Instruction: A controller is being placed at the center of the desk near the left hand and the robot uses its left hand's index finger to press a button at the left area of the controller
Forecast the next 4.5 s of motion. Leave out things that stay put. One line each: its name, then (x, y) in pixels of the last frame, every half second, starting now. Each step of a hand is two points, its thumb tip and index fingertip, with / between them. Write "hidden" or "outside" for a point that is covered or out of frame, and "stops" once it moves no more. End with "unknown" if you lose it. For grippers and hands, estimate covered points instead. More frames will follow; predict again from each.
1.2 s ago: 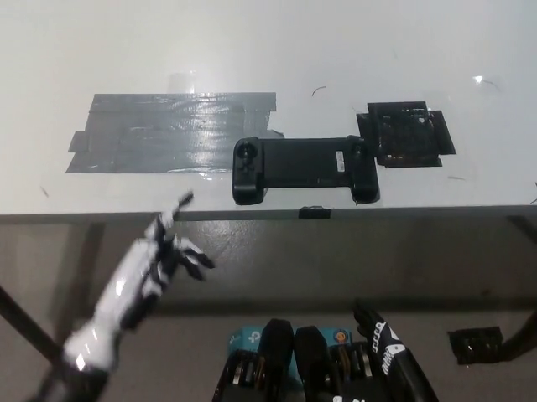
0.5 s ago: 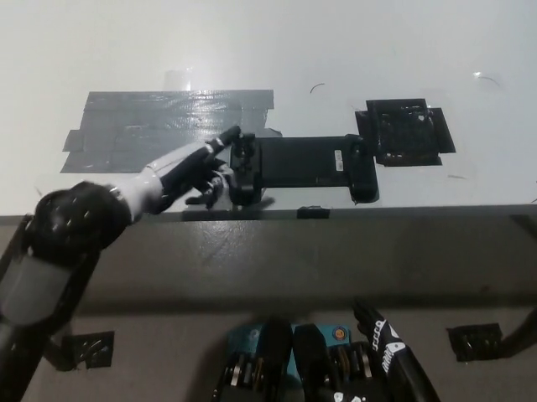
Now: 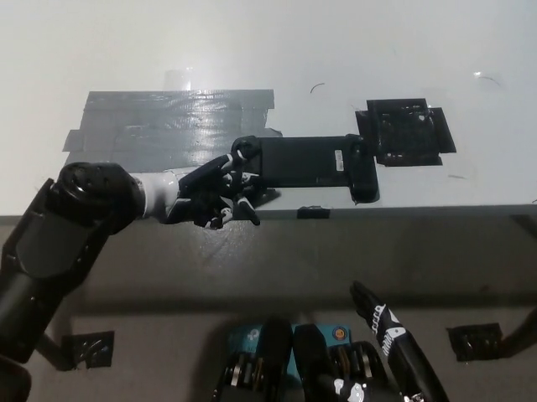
left hand: (256, 148)/(263, 180) (250, 144)/(259, 178) (233, 135)/(247, 170) (230, 134)/(245, 169) (240, 137)/(250, 170) (251, 142)/(251, 171) (259, 157)/(242, 173) (249, 142)/(256, 165) (247, 182)/(281, 198) (241, 271)/(285, 270)
right hand: (319, 380)/(355, 283) (319, 375)/(355, 278) (320, 374)/(355, 277) (320, 373)/(356, 277) (320, 367)/(355, 272) (320, 360)/(354, 266) (320, 358)/(354, 263) stops

